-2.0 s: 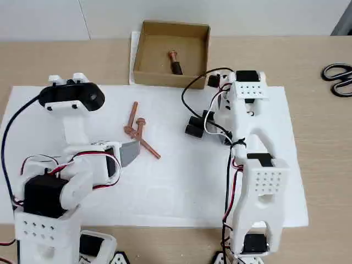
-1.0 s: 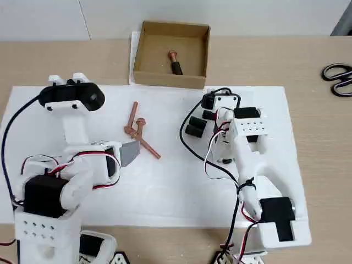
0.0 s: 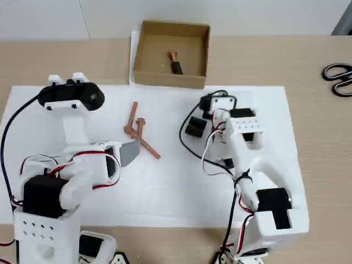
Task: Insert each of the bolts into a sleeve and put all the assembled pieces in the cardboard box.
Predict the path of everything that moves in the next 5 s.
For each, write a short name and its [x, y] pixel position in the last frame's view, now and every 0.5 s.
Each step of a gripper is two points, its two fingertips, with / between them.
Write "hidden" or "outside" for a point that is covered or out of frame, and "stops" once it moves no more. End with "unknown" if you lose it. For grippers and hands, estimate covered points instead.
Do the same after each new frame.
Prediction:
copper bolt: [145, 145] [145, 145] [145, 145] [145, 145] [145, 145] [145, 145] [143, 139] [141, 132] [141, 120] [149, 103] [166, 99]
left gripper: [105, 141]/[140, 141] [108, 134]/[142, 136] [111, 128]/[144, 130] [137, 114]/[168, 122] [131, 123]/[157, 130] [130, 133]/[146, 137] [131, 127]/[144, 130] [133, 120]/[143, 122] [135, 107]/[144, 107] [142, 90]/[154, 91] [157, 86]/[172, 88]
right gripper: [221, 132]/[223, 148] [221, 131]/[223, 145] [221, 130]/[223, 141] [221, 130]/[223, 141] [221, 130]/[223, 141] [221, 130]/[223, 141] [220, 130]/[222, 141] [220, 130]/[222, 141] [223, 136]/[228, 141] [229, 143]/[241, 141] [226, 142]/[242, 141]

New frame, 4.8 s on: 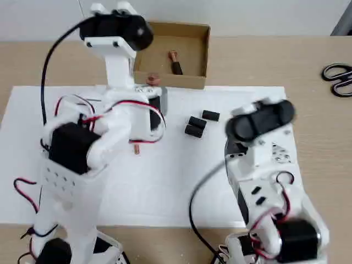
copper bolt: [157, 98] [179, 100] [200, 105] [207, 109] [218, 116] [222, 123] [223, 131] [224, 139] [223, 147] [223, 147] hidden
black sleeve: [238, 146] [232, 146] [227, 145] [225, 145] [225, 145] [225, 146] [225, 147] [225, 148] [224, 150] [224, 150] hidden
left gripper: [149, 85]/[163, 87] [170, 88]/[184, 89] [190, 95]/[204, 96] [198, 98]/[212, 98] [210, 105]/[224, 105] [214, 112]/[228, 113] [216, 123]/[230, 125] [218, 136]/[231, 139] [174, 133]/[213, 148] [79, 122]/[128, 123] [79, 128]/[124, 127]
right gripper: [229, 142]/[244, 141] [222, 142]/[238, 140] [216, 142]/[233, 139] [215, 142]/[232, 139] [215, 143]/[232, 139] [215, 143]/[232, 139] [215, 142]/[232, 139] [215, 142]/[232, 140] [213, 144]/[232, 141] [213, 143]/[232, 140] [209, 107]/[224, 104]

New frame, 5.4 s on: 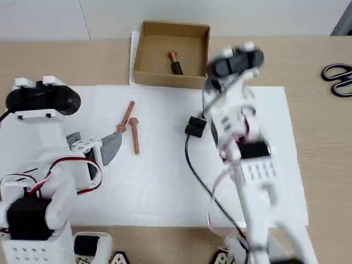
right gripper: [206, 79]/[218, 76] [198, 54]/[210, 51] [192, 35]/[203, 32] [188, 43]/[200, 40] [184, 50]/[205, 46] [189, 45]/[216, 42] [198, 64]/[218, 67] [193, 110]/[204, 128] [184, 118]/[194, 141] [182, 118]/[192, 139] [179, 117]/[190, 139]

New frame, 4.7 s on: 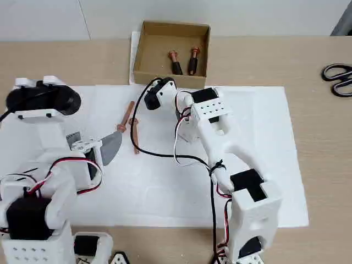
left gripper: [79, 133]/[121, 130] [79, 133]/[121, 130] [79, 133]/[121, 130] [79, 133]/[121, 130] [79, 133]/[121, 130] [79, 133]/[121, 130] [79, 133]/[121, 130] [80, 135]/[121, 134] [91, 135]/[126, 136] [108, 134]/[135, 134] [124, 132]/[143, 133]
right gripper: [181, 118]/[191, 138] [177, 116]/[189, 139] [183, 120]/[180, 139] [184, 122]/[184, 139] [186, 123]/[187, 140] [188, 124]/[189, 139] [190, 125]/[189, 138] [193, 122]/[194, 133] [197, 120]/[199, 132] [199, 121]/[202, 134] [202, 122]/[205, 135]

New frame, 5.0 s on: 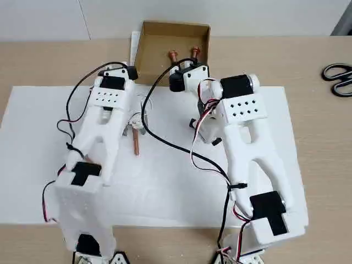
copper bolt: [135, 136] [135, 136] [137, 135] [130, 120] [140, 116] [149, 112] [163, 106] [182, 109] [192, 123] stops
left gripper: [124, 132]/[143, 133] [130, 131]/[145, 131] [133, 128]/[141, 128] [126, 111]/[134, 111] [133, 105]/[144, 104] [140, 100]/[154, 98] [153, 94]/[168, 92] [173, 96]/[187, 95] [184, 110]/[199, 109] [183, 113]/[197, 112] [183, 113]/[197, 112]
right gripper: [202, 122]/[205, 135] [202, 122]/[205, 135] [202, 122]/[205, 135] [202, 122]/[205, 135] [205, 136]/[212, 142] [208, 151]/[220, 148] [205, 159]/[219, 152] [195, 158]/[210, 152] stops

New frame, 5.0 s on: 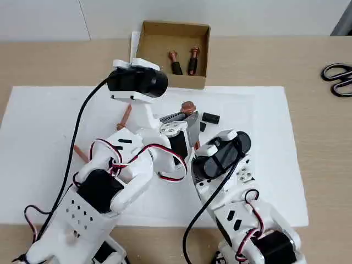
copper bolt: [192, 124] [194, 127] [194, 137] [194, 141] [195, 142] [196, 145] [196, 147] hidden hidden hidden [201, 157]
left gripper: [183, 113]/[197, 112] [185, 116]/[200, 114] [186, 128]/[200, 127] [186, 133]/[200, 133] [187, 135]/[201, 134] [188, 138]/[202, 138] [188, 142]/[203, 143] [188, 148]/[203, 151] [182, 152]/[201, 156] [167, 150]/[195, 155] [158, 148]/[191, 155]

